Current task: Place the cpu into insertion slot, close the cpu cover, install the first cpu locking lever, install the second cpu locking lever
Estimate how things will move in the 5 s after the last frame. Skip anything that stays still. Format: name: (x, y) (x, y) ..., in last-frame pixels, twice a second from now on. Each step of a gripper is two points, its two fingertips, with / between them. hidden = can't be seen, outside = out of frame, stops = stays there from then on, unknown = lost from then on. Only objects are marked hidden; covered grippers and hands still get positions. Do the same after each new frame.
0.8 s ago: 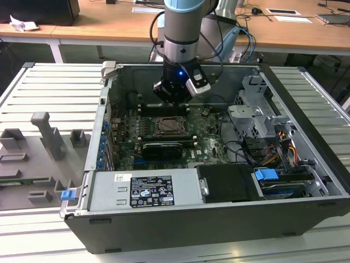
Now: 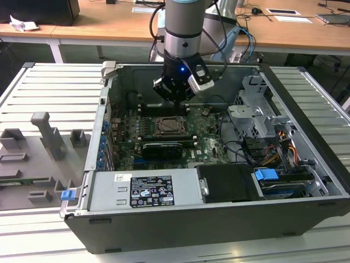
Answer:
gripper: (176, 112)/(176, 112) (177, 119)/(177, 119) (177, 126)/(177, 126) (176, 133)/(176, 133) (168, 134)/(167, 134) (164, 136)/(164, 136) (162, 135)/(161, 135) (157, 136)/(157, 136) stops

